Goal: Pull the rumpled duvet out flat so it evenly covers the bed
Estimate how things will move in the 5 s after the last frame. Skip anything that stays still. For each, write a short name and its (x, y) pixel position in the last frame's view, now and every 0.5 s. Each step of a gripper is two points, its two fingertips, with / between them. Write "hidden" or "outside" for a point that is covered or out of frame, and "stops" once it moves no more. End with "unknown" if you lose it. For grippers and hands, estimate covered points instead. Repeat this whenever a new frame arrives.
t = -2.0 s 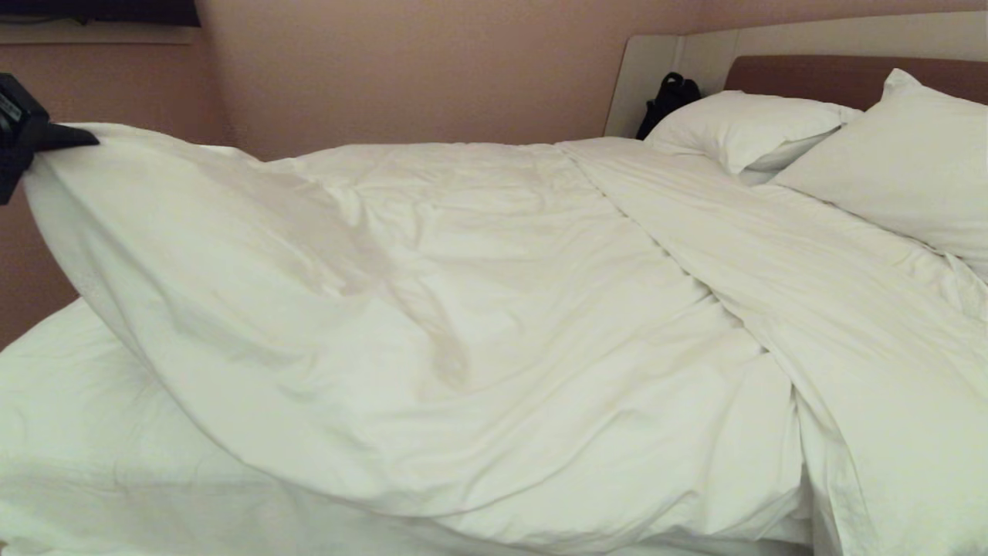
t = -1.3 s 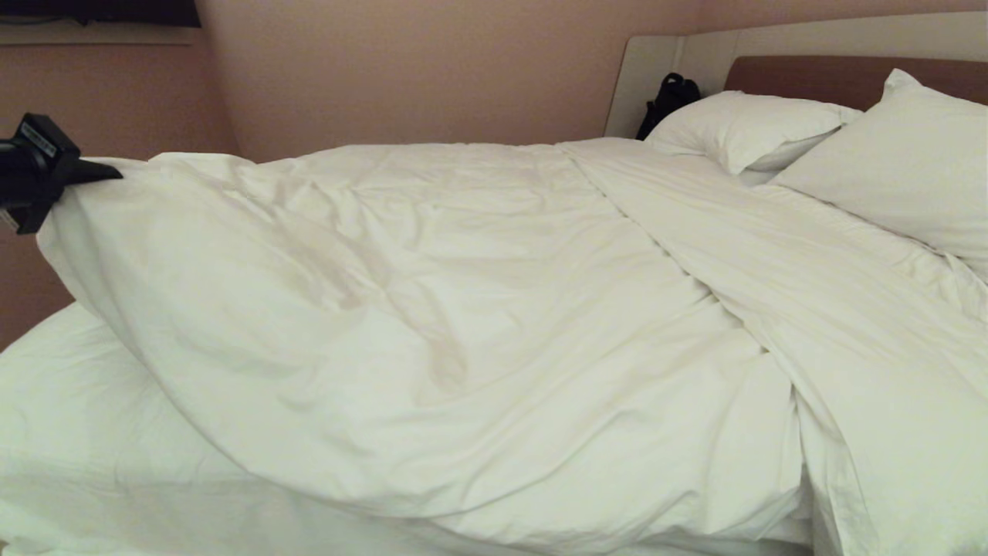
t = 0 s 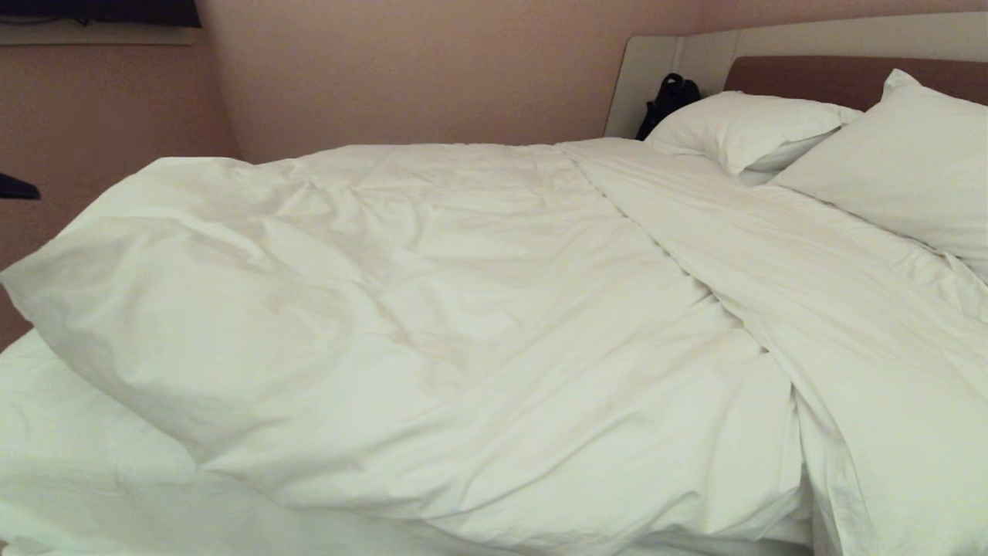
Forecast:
robot's left gripper: outside/(27, 196) outside (9, 278)/(11, 277) outside (22, 292)/(23, 290) (32, 293)/(32, 291) (2, 285)/(7, 273) outside/(13, 262) (30, 323)/(50, 274) (100, 338)/(124, 290) (126, 340)/(151, 292)

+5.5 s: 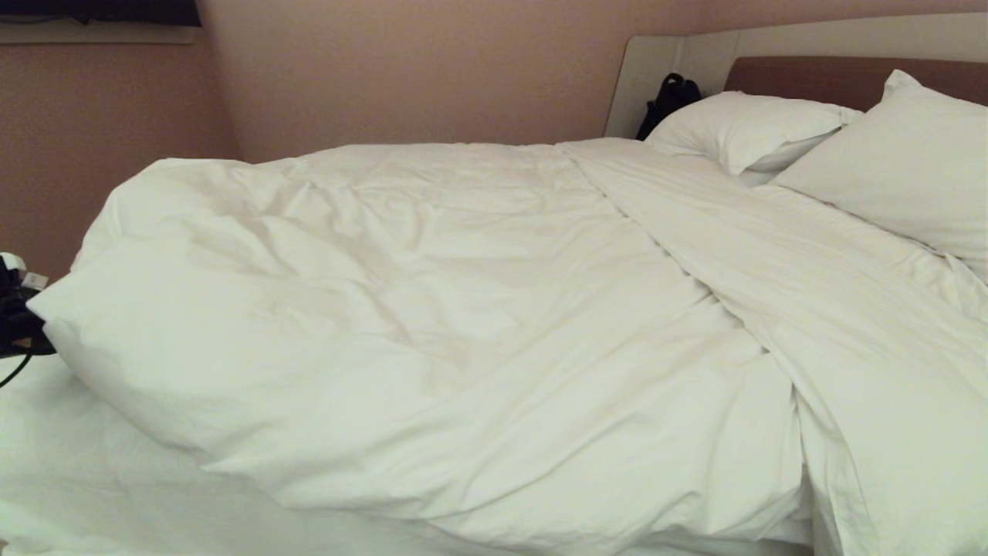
white duvet: (525, 330) (523, 329) (521, 328) (515, 326) (498, 322) (488, 320) (488, 324) (494, 332) stops
robot's left gripper: (130, 336)/(150, 298) (138, 315)/(139, 313) (107, 281)/(109, 279) (24, 205)/(24, 202) outside outside outside outside outside stops

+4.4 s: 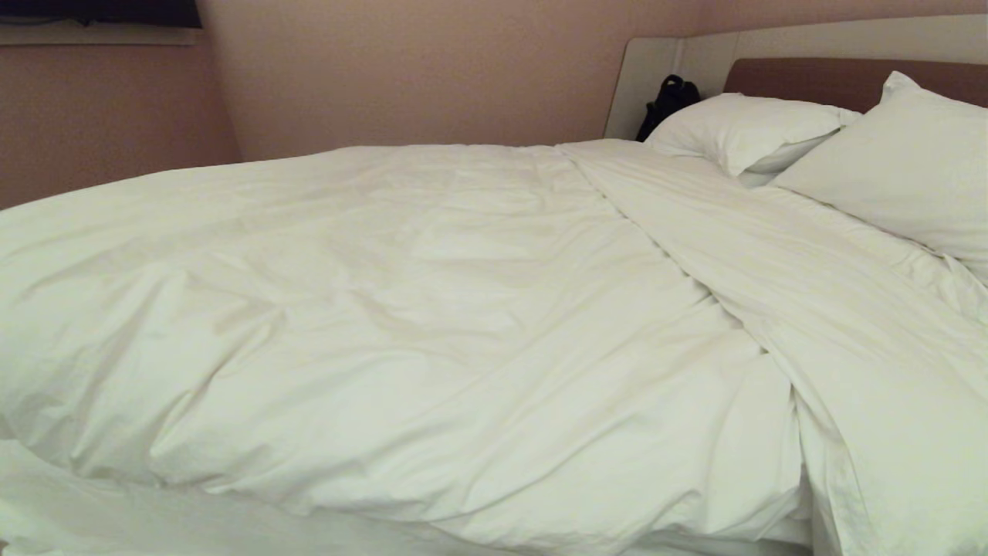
robot's left gripper: outside outside outside outside (4, 373)/(6, 373) outside (15, 397)/(17, 397) (64, 363)/(65, 363) (73, 322)/(75, 322) (85, 308)/(103, 308) (83, 320)/(116, 318)

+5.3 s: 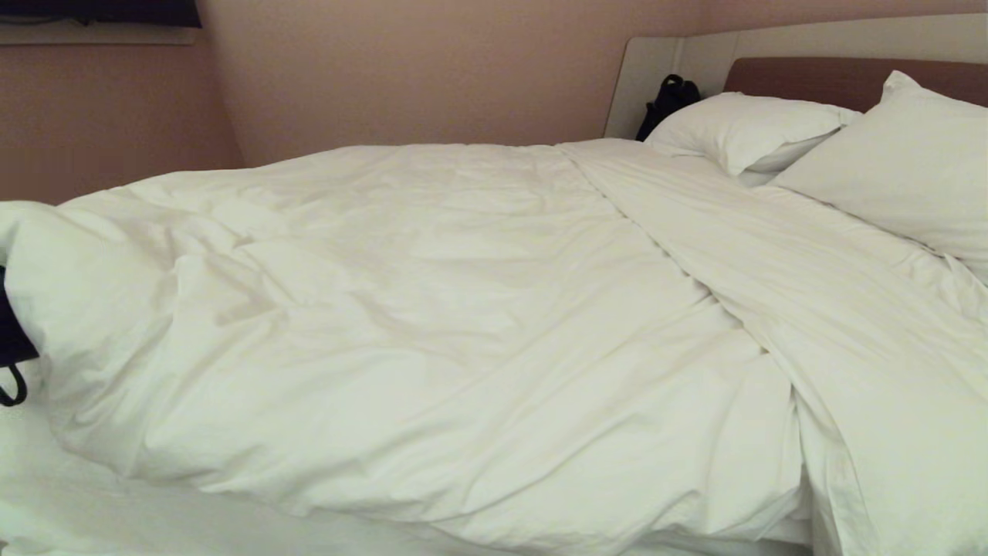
robot's left gripper: (103, 322)/(139, 320) (132, 319)/(174, 317) (138, 316)/(179, 311) (151, 313)/(158, 312) (111, 287)/(112, 287) (60, 249)/(62, 248) (12, 202)/(14, 201) outside outside outside outside

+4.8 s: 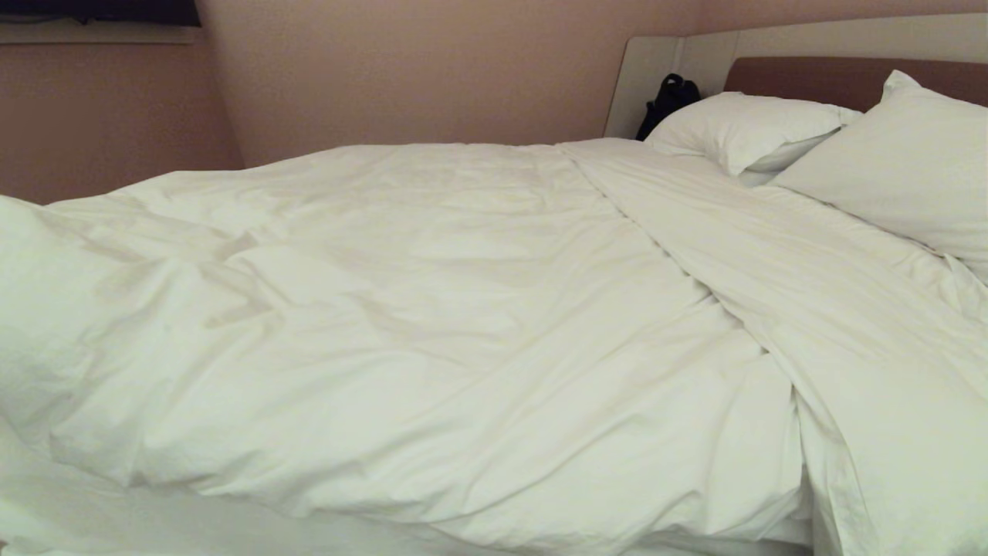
robot's left gripper: outside outside outside/(13, 262) (27, 242)/(97, 218) (43, 293)/(115, 256) outside outside outside outside (7, 406)/(10, 405) (61, 403)/(63, 402)

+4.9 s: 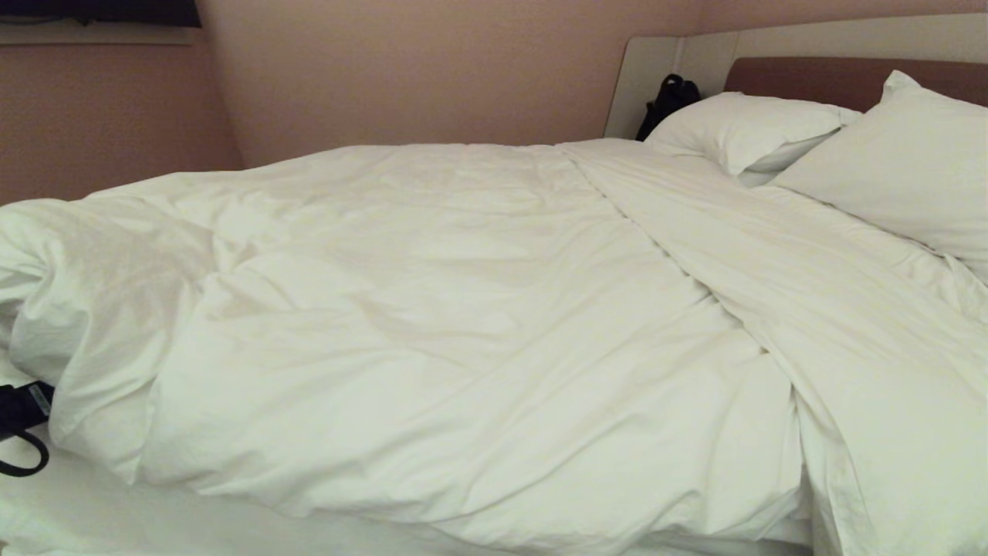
robot's left gripper: (48, 402)/(50, 401) (81, 391)/(84, 391) (99, 330)/(101, 329) (105, 285)/(106, 285) (112, 292)/(114, 292) (100, 296)/(126, 285) (82, 298)/(132, 278) (88, 311)/(144, 288) (97, 331)/(154, 306) (101, 338)/(158, 312) (114, 335)/(148, 320)

